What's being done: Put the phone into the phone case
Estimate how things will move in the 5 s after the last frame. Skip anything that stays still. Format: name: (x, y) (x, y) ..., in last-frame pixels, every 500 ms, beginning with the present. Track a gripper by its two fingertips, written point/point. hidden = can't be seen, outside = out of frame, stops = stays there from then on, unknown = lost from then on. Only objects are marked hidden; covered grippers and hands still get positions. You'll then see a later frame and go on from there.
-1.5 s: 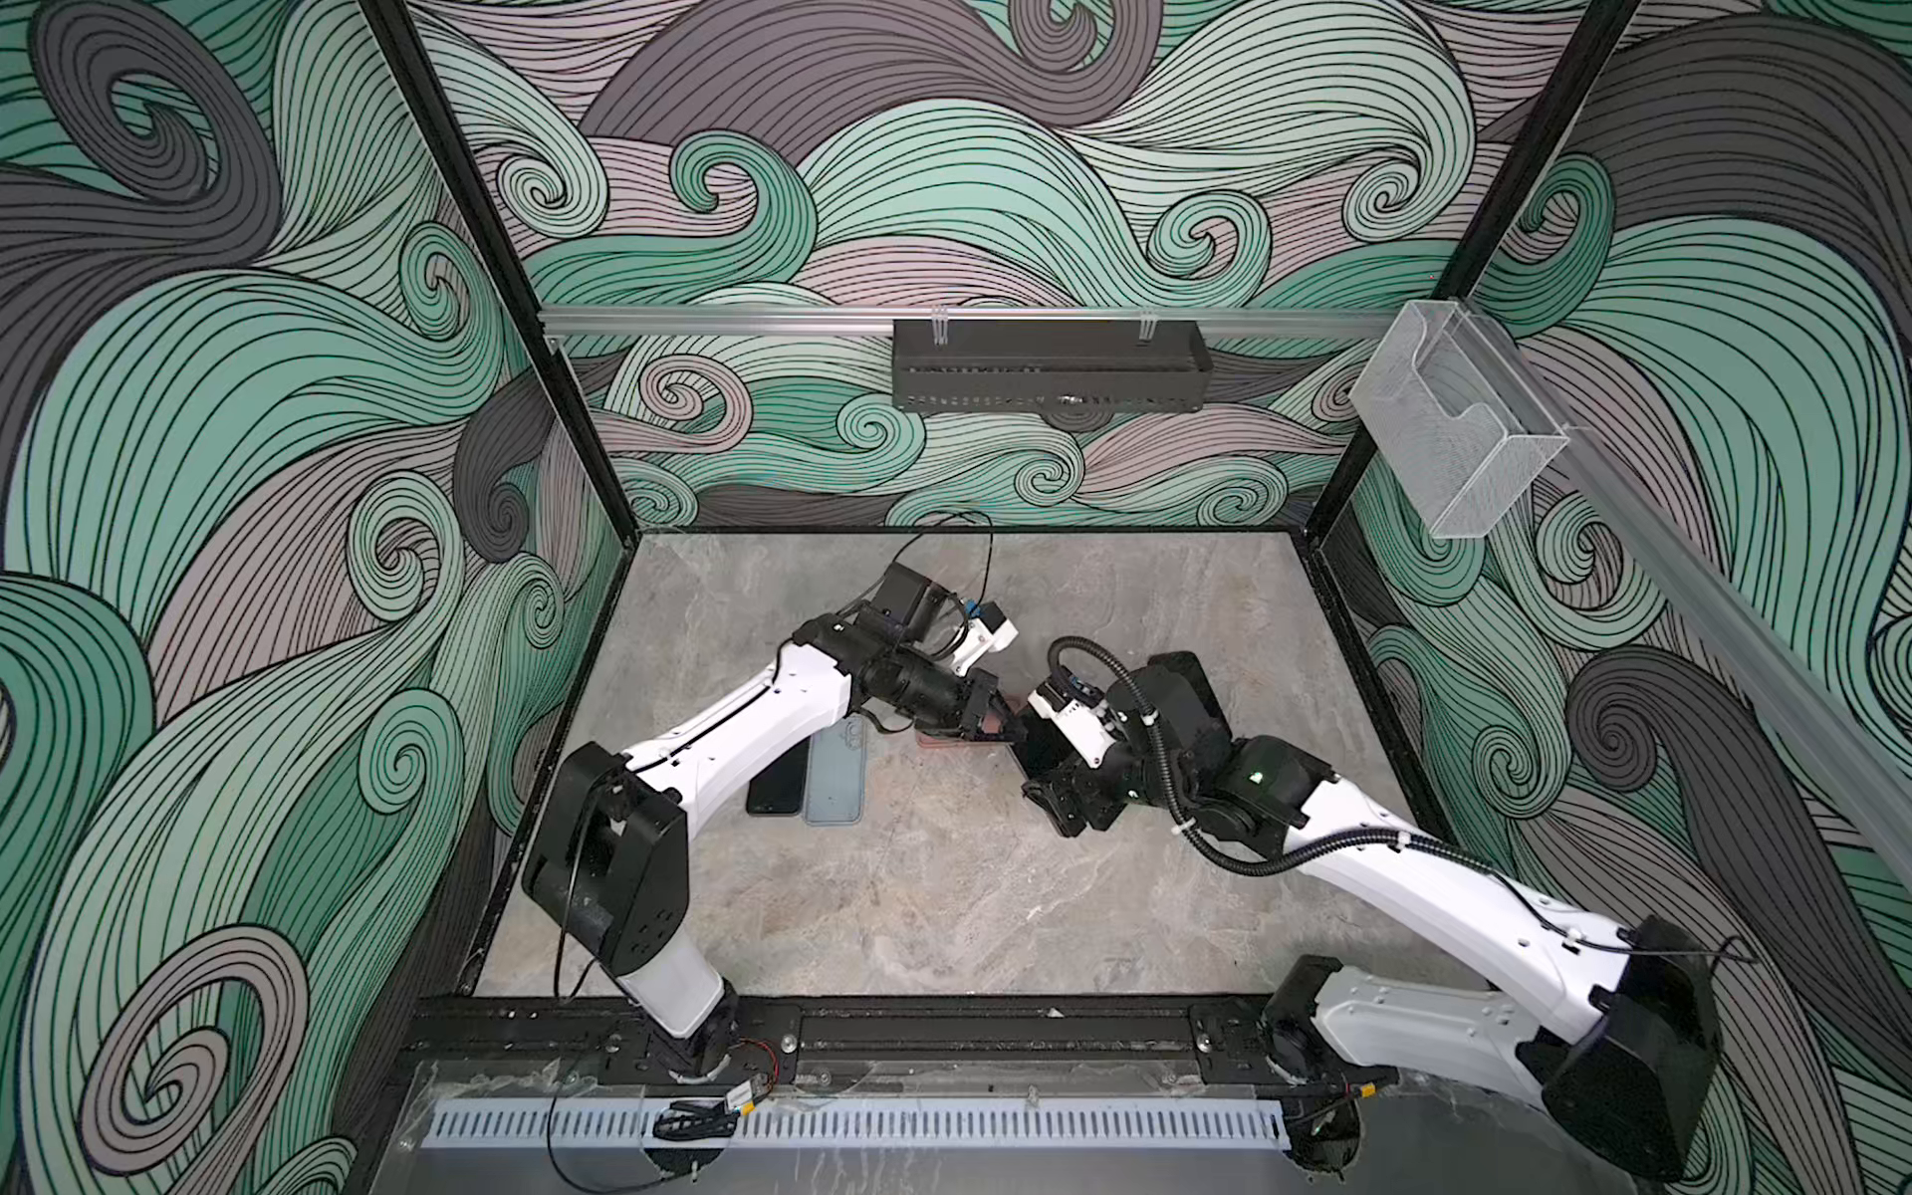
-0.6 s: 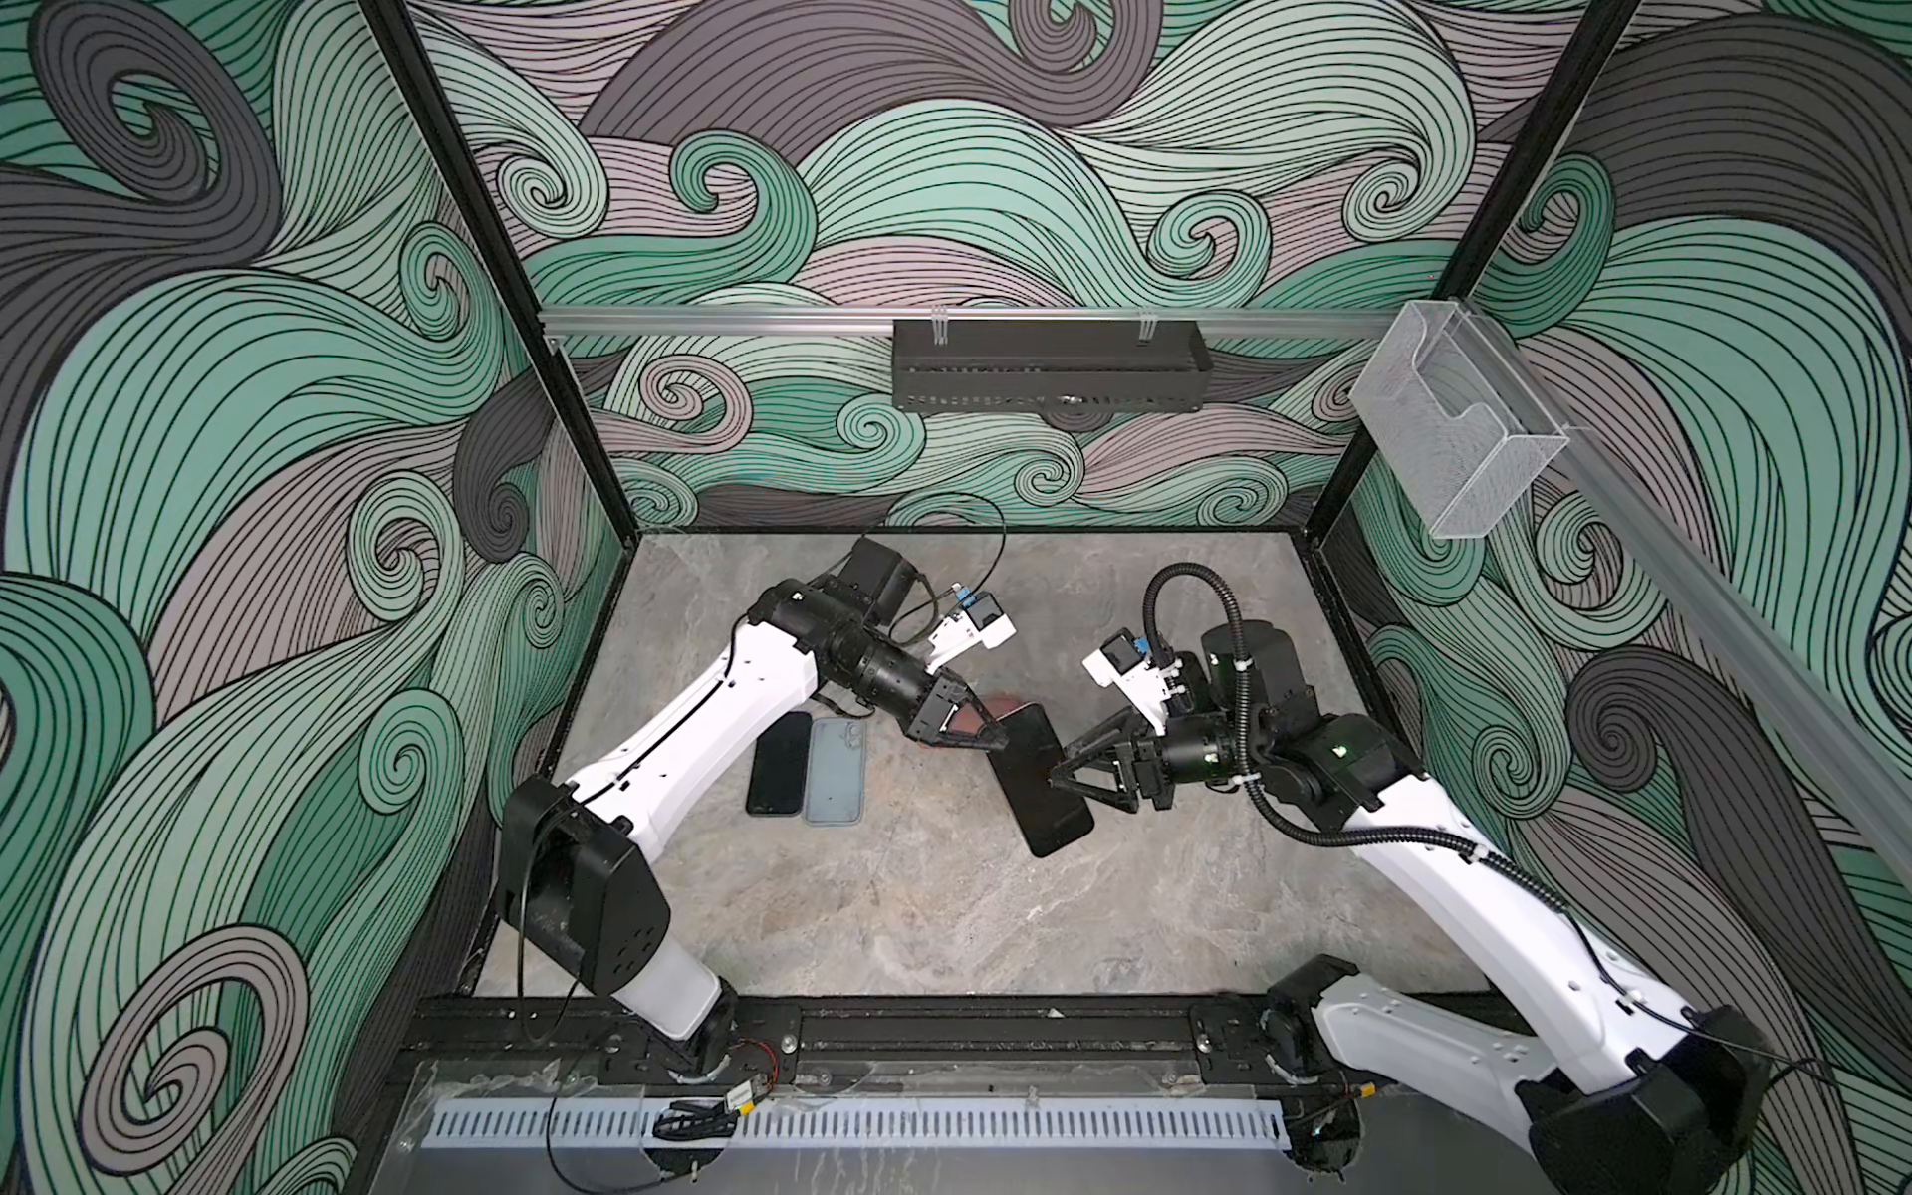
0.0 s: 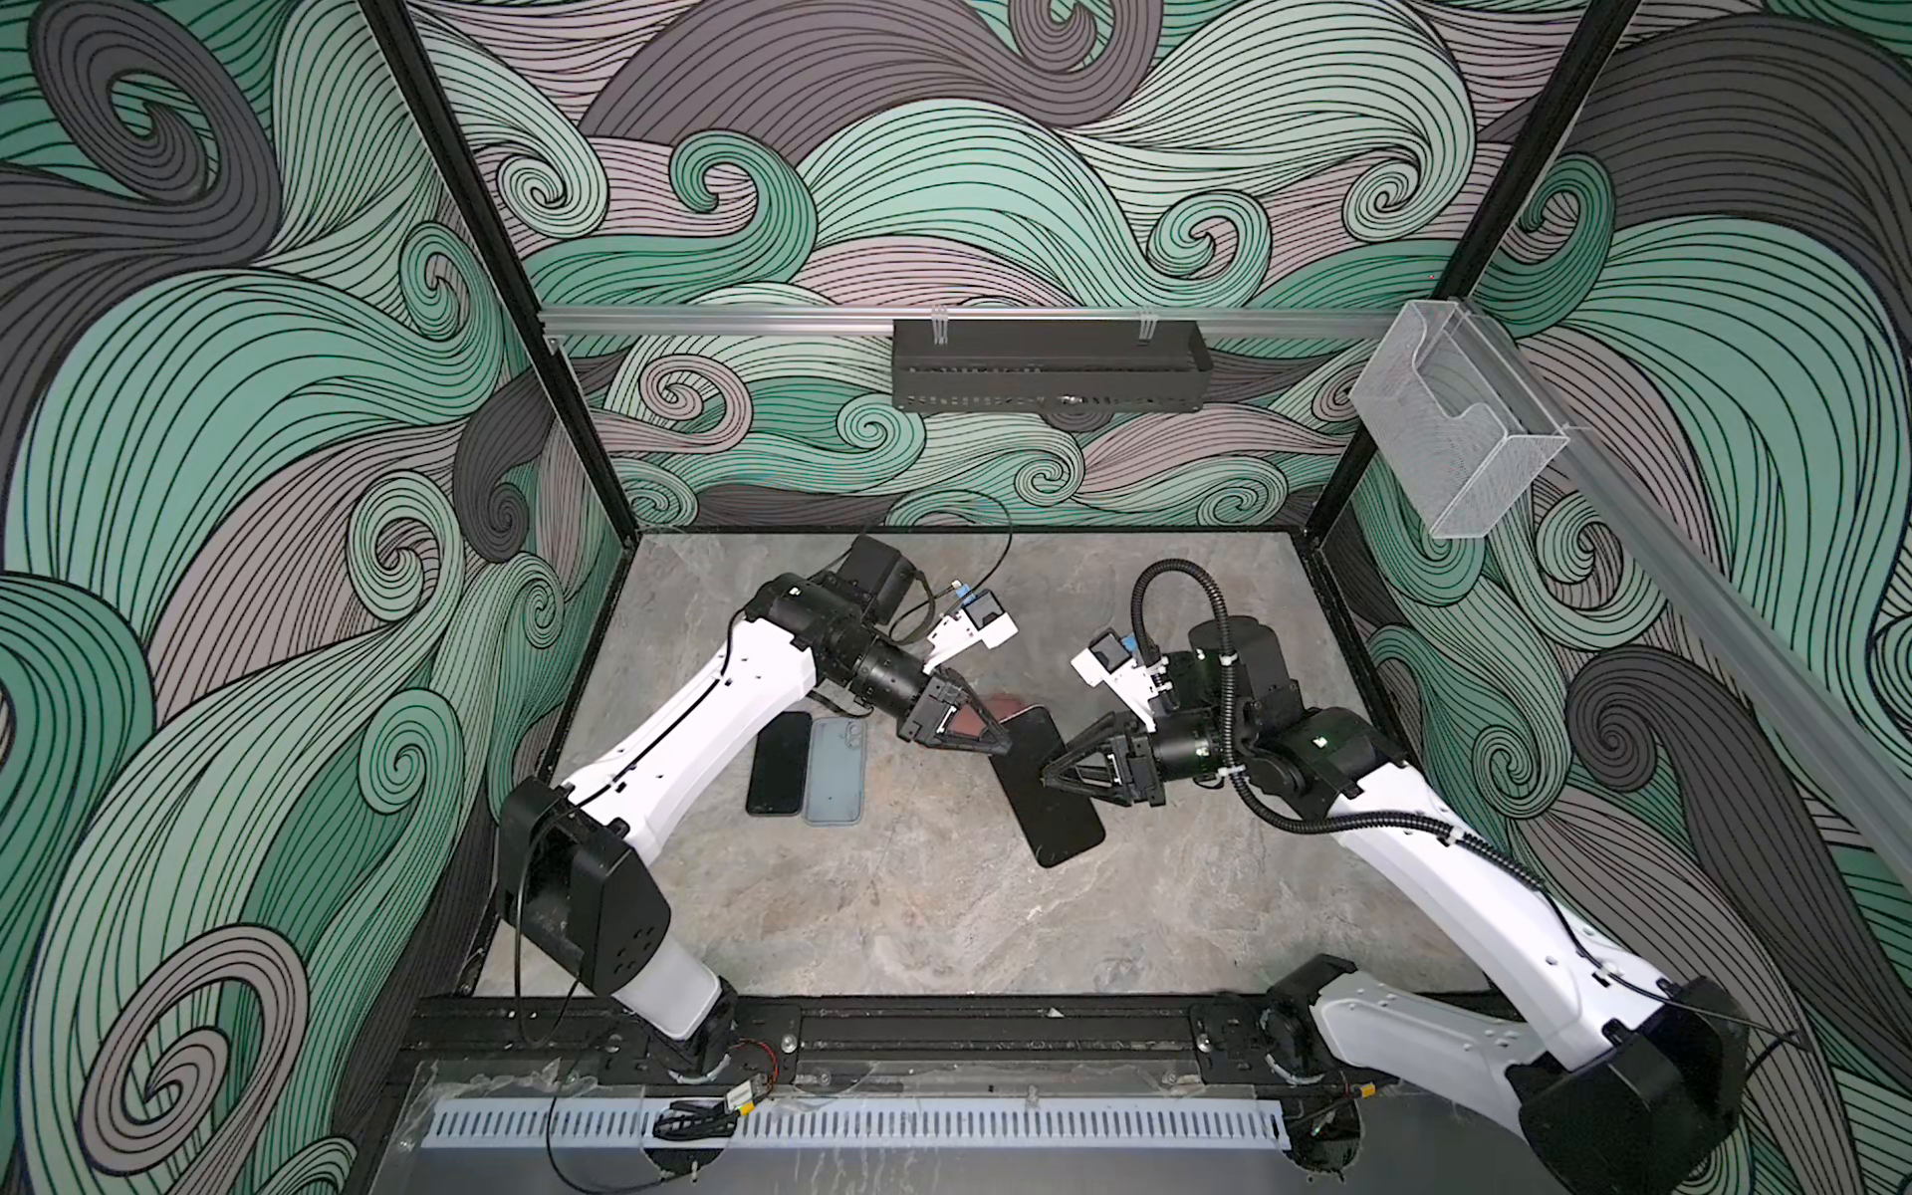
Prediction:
black phone: (1046, 789) (1042, 748) (1038, 707) (1037, 640) (1037, 583) (1035, 571) (1035, 585) (1032, 616) (1019, 711) (1022, 756) (1025, 765)
robot's left gripper: (1008, 745)/(1009, 747) (1009, 734)/(1011, 738) (942, 677)/(969, 689) (960, 679)/(987, 684) (992, 645)/(1012, 652) (1004, 627)/(1017, 635) (1016, 630)/(1019, 632) (1003, 654)/(1007, 656) (969, 743)/(972, 745) (964, 776)/(966, 779) (966, 778)/(968, 781)
robot's right gripper: (1044, 777)/(1048, 765) (1043, 774)/(1043, 772) (1036, 720)/(1038, 719) (1051, 618)/(1052, 617) (1048, 574)/(1049, 573) (1043, 563)/(1044, 562) (1045, 563)/(1045, 561) (1057, 620)/(1069, 598) (1093, 703)/(1102, 679) (1090, 726)/(1085, 710) (1067, 752)/(1064, 745)

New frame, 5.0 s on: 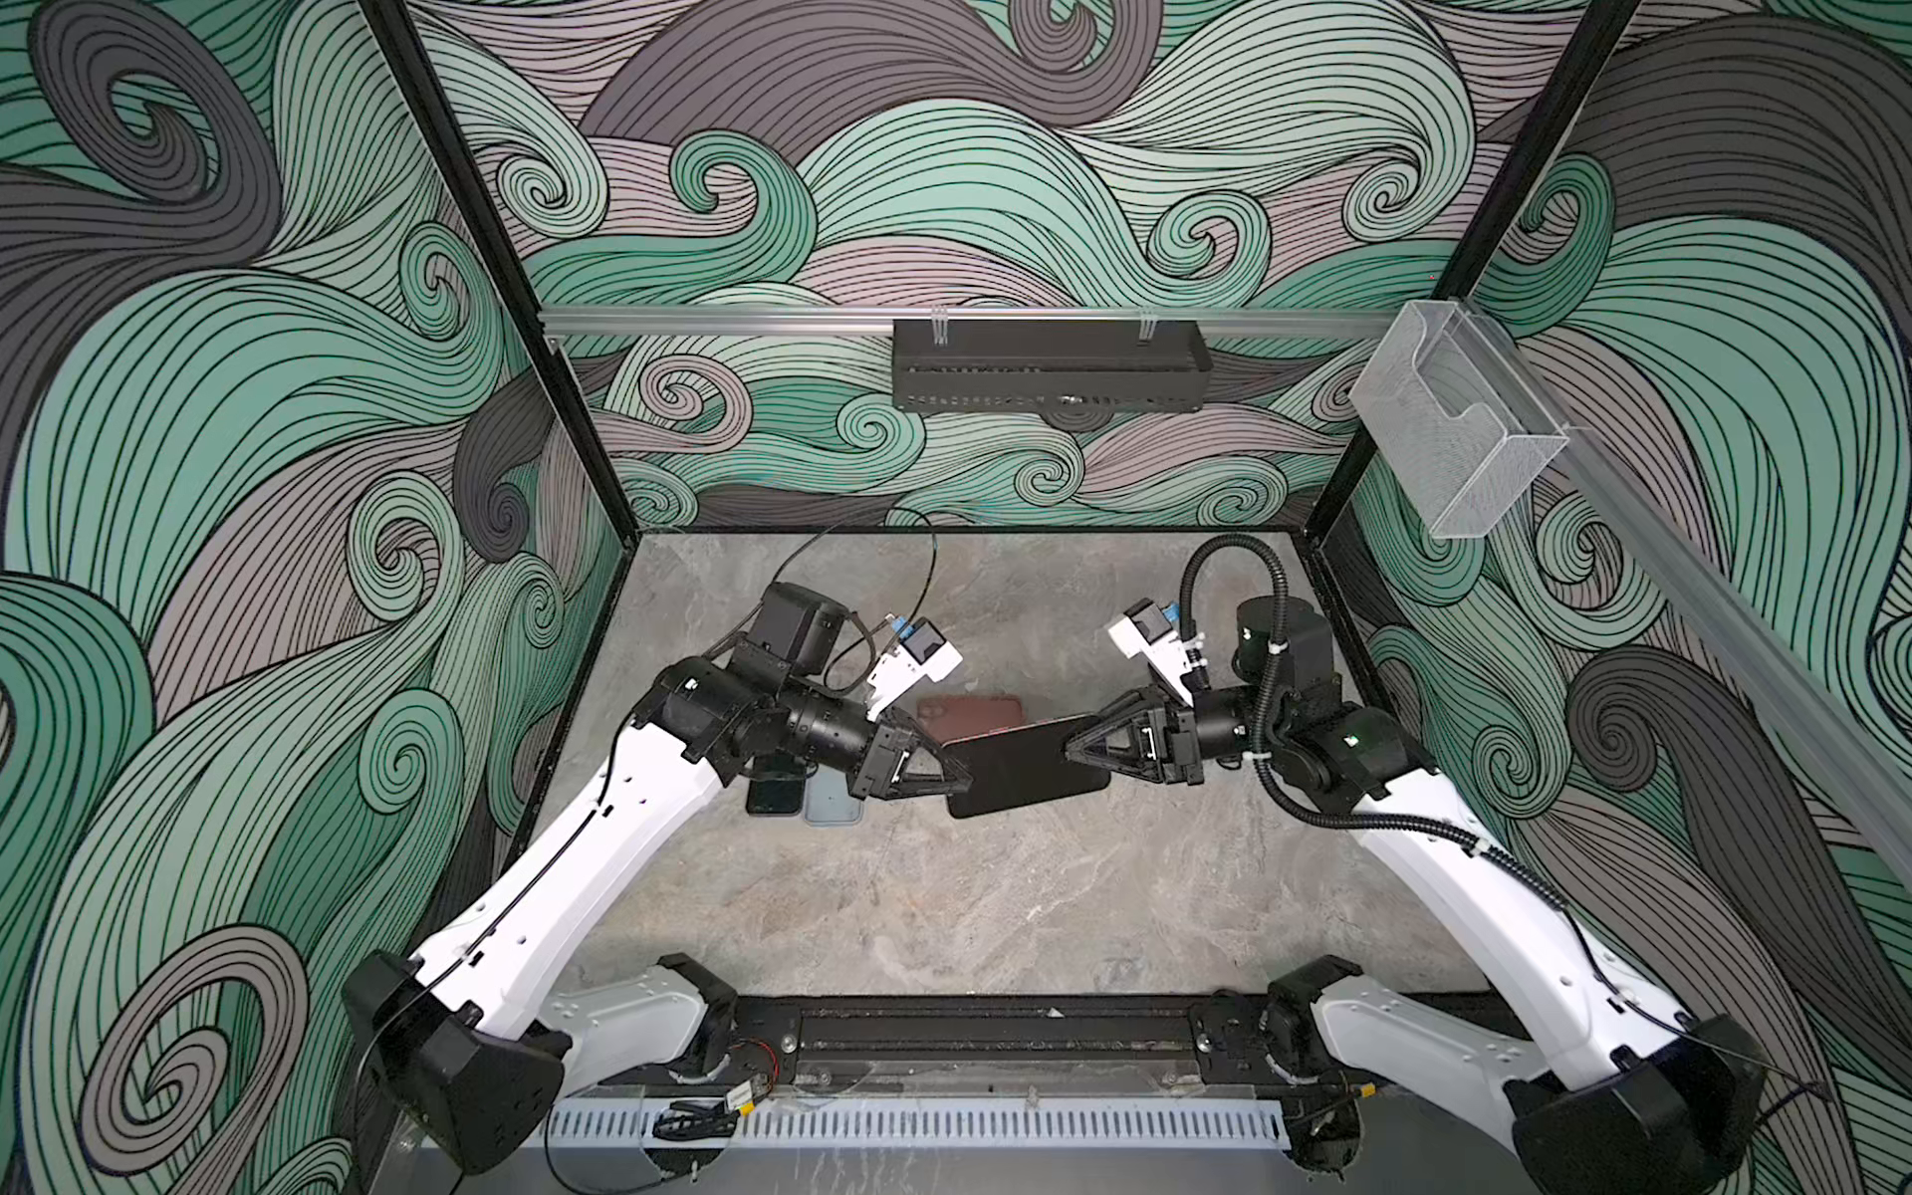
black phone: (1025, 765) (1030, 746) (1036, 727) (1047, 722) (1061, 720) (1041, 709) (1032, 730) (1025, 750) (1019, 754) stops
pink phone case: (971, 720) (971, 720) (971, 720) (971, 720) (971, 720) (975, 731) (984, 749) (985, 764) stops
robot's left gripper: (966, 778)/(968, 781) (950, 743)/(964, 757) (883, 719)/(911, 718) (887, 725)/(911, 718) (912, 724)/(927, 720) (919, 729)/(921, 728) (930, 757)/(931, 757) (934, 758)/(937, 757) (923, 761)/(933, 760) (913, 757)/(921, 755) (922, 770)/(927, 769)
robot's right gripper: (1067, 752)/(1064, 745) (1064, 751)/(1063, 749) (1064, 718)/(1066, 717) (1068, 715)/(1071, 715) (1082, 713)/(1085, 714) (1060, 692)/(1063, 692) (1051, 718)/(1054, 719) (1051, 744)/(1053, 746) (1042, 747)/(1044, 748) stops

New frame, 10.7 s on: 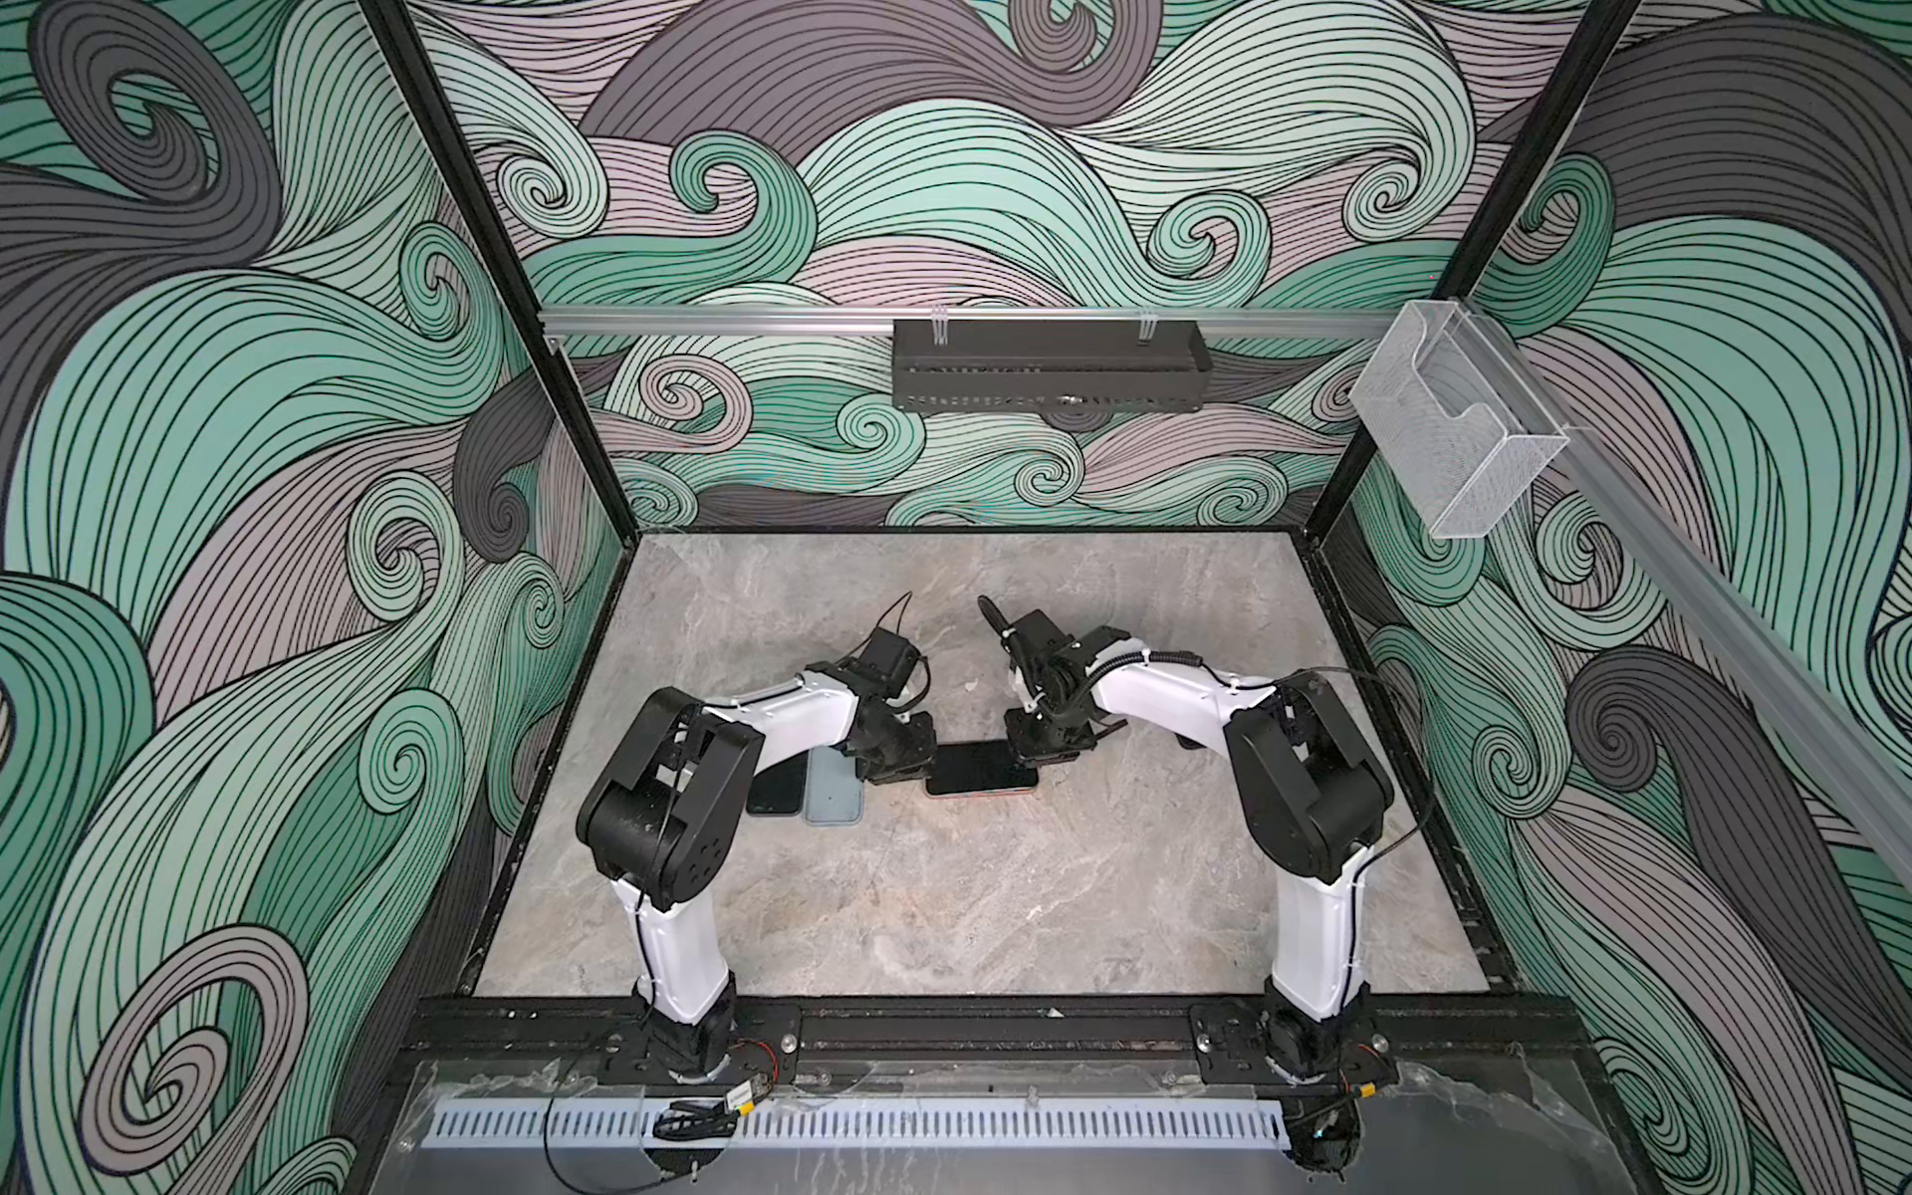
robot's right gripper: (1021, 766)/(1036, 764) (1034, 788)/(1047, 784) stops

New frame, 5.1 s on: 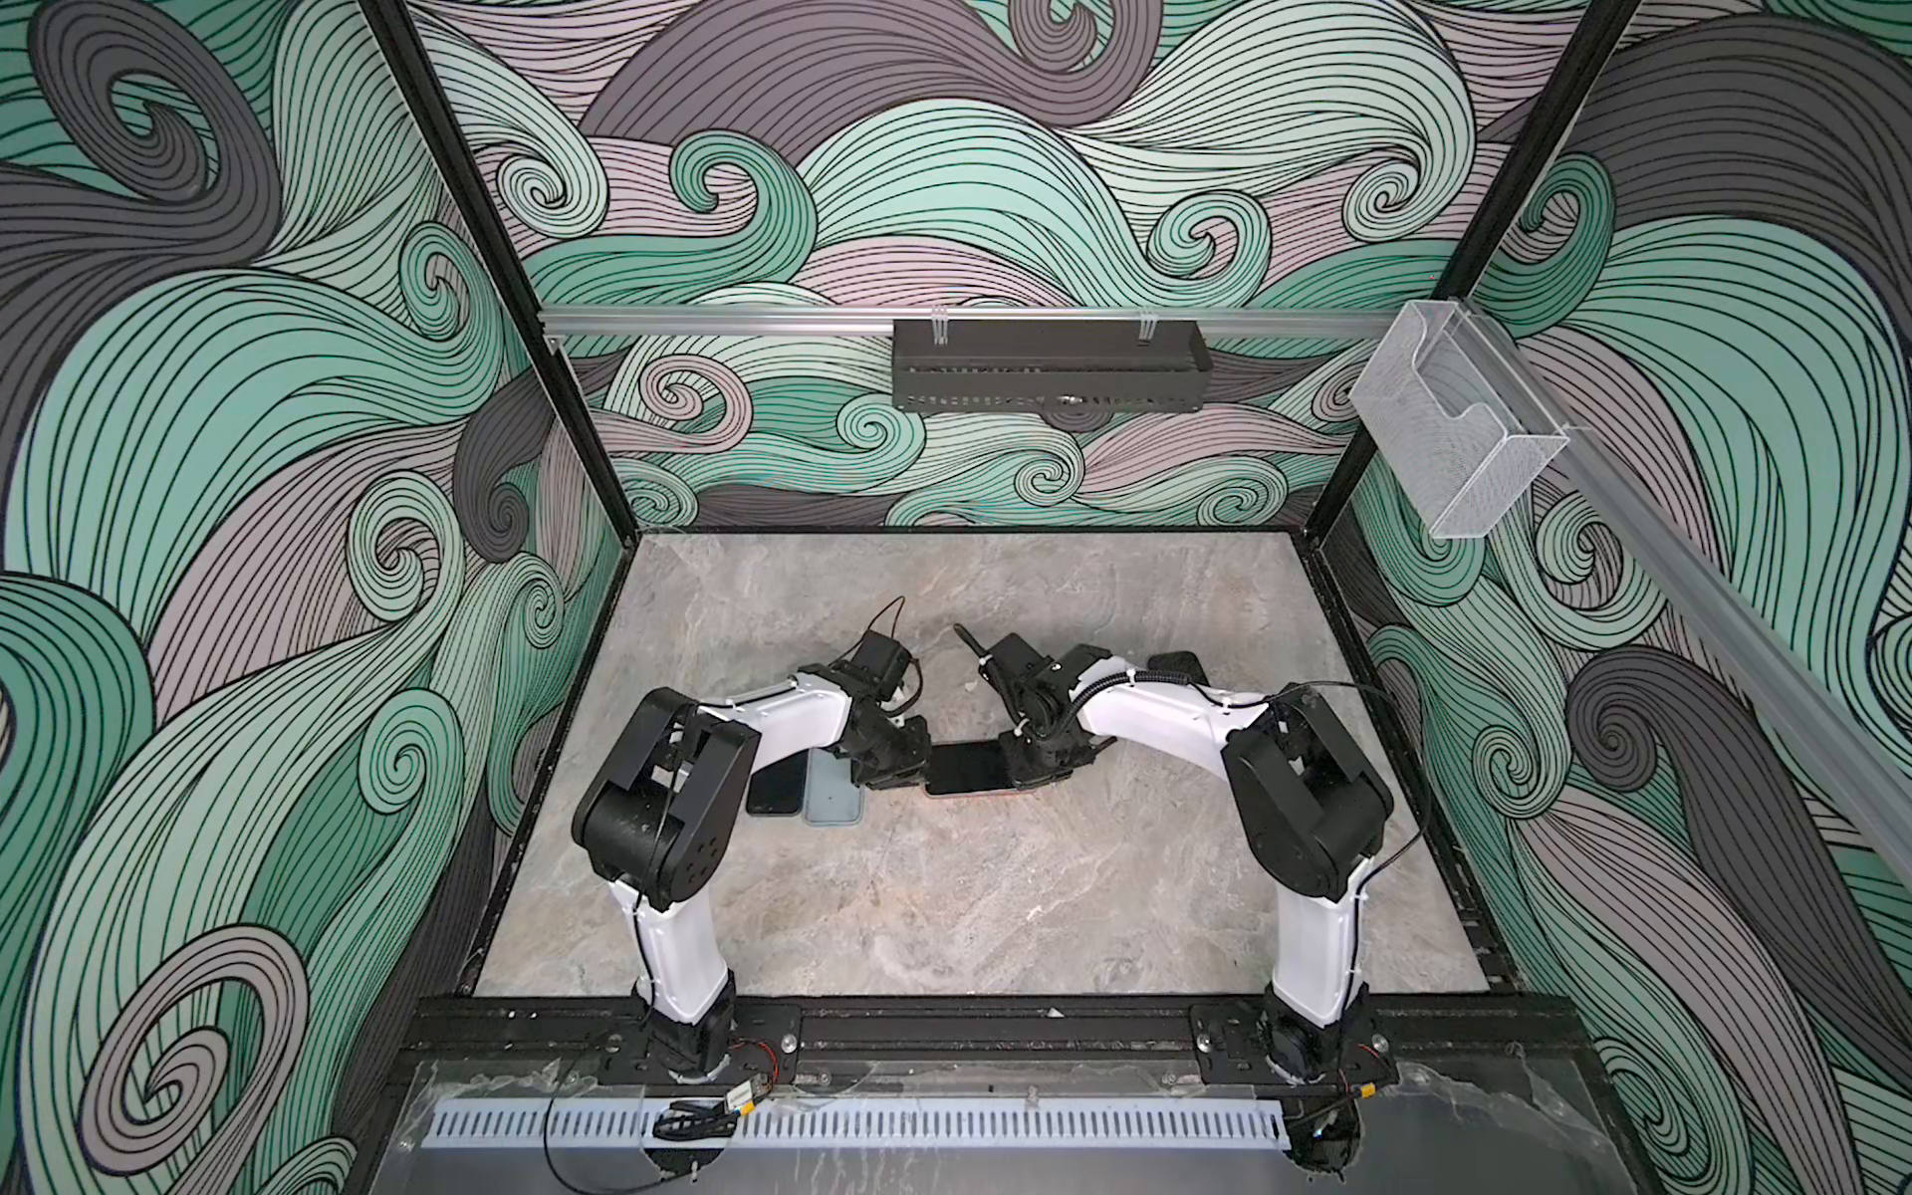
robot's right gripper: (1036, 786)/(1040, 785) (1036, 787)/(1040, 786) (1034, 787)/(1037, 786) (1023, 787)/(1034, 784) (1033, 772)/(1045, 768) (1032, 740)/(1046, 737) (1031, 753)/(1043, 750) (1032, 752)/(1043, 749) (1032, 755)/(1042, 752) (1030, 773)/(1039, 771) (1031, 771)/(1041, 769)

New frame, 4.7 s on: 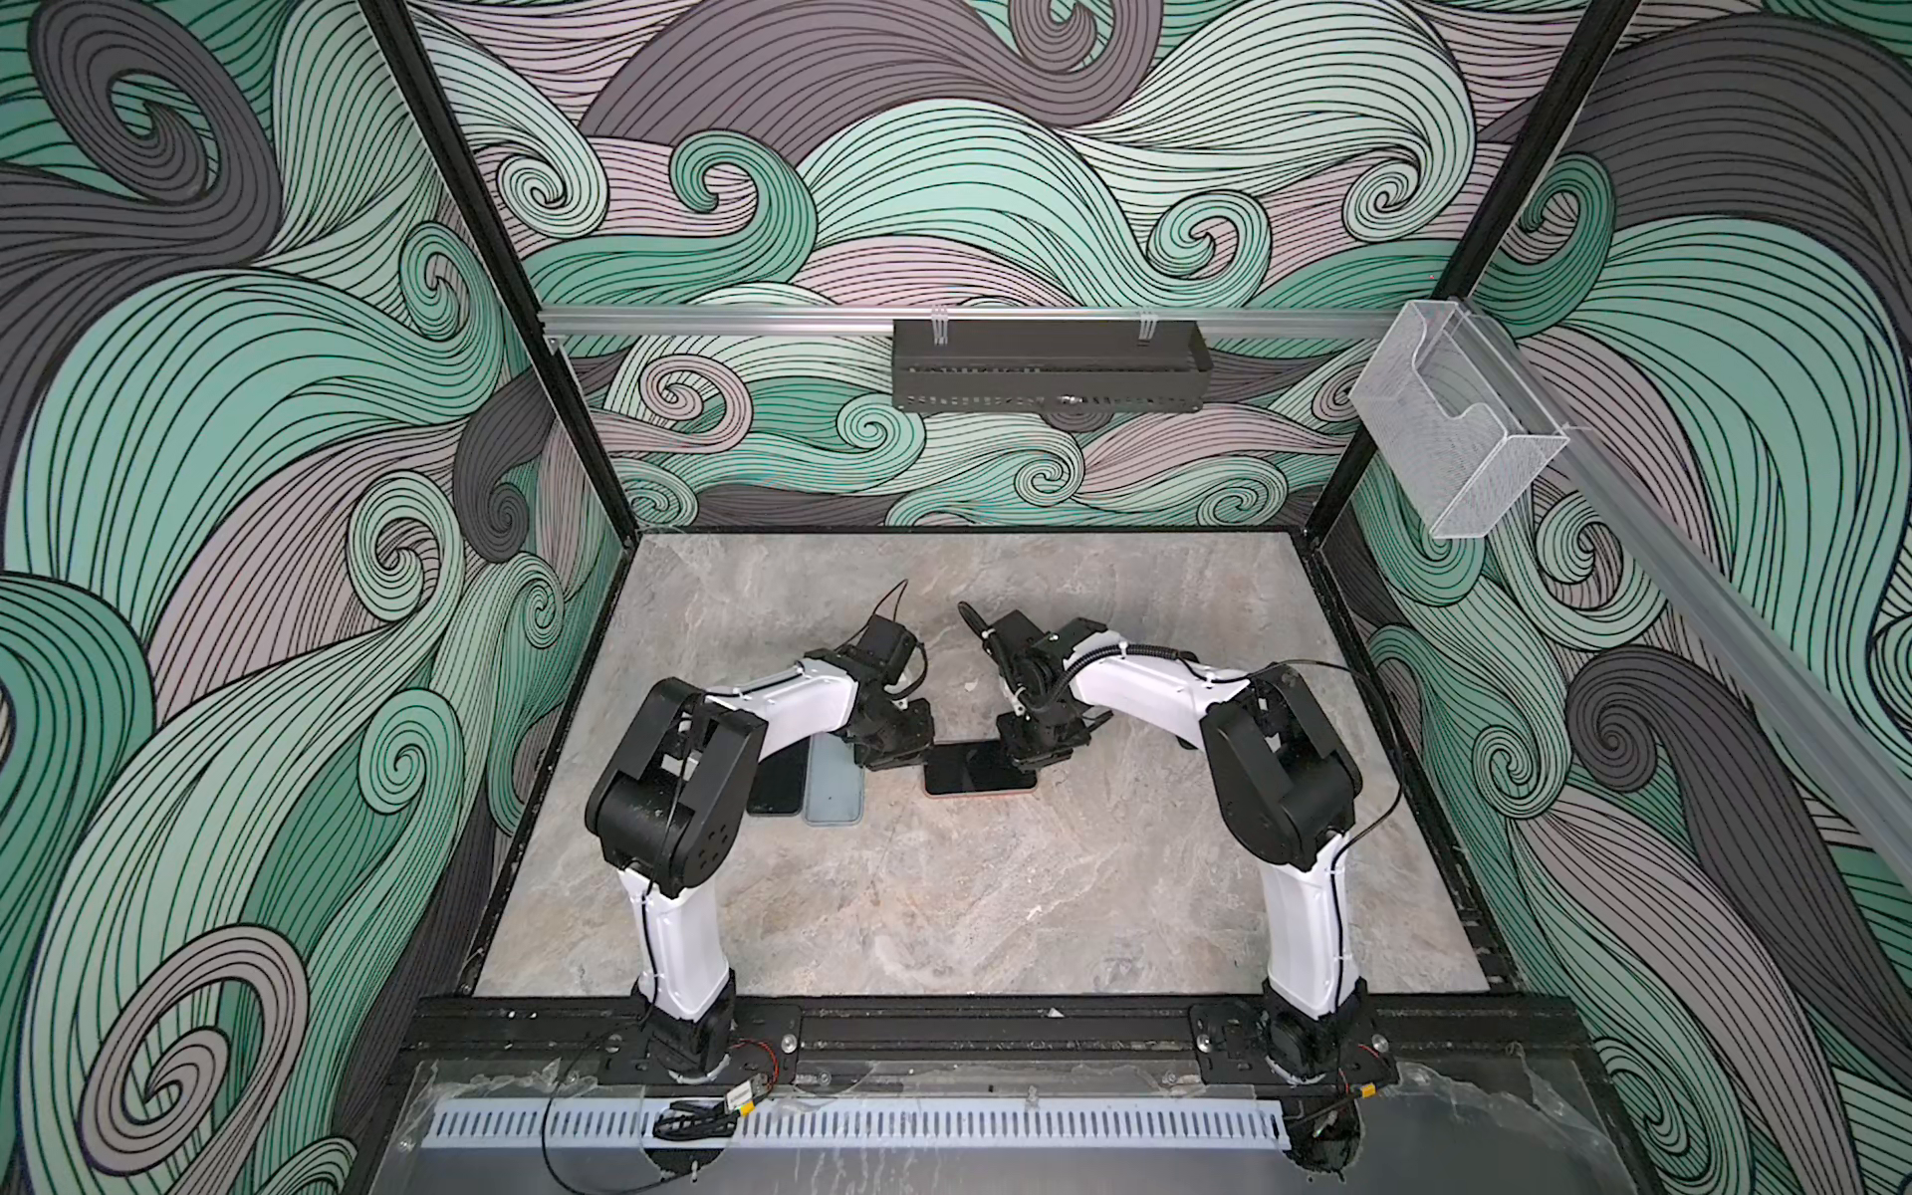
robot's right gripper: (1030, 773)/(1040, 770) (1031, 769)/(1040, 766) (1035, 755)/(1044, 753) (1035, 753)/(1044, 751) (1034, 751)/(1043, 748) (1033, 740)/(1042, 737) (1038, 736)/(1047, 734) (1030, 708)/(1041, 705) (1026, 725)/(1037, 722) (1027, 739)/(1038, 737) (1027, 742)/(1037, 739)

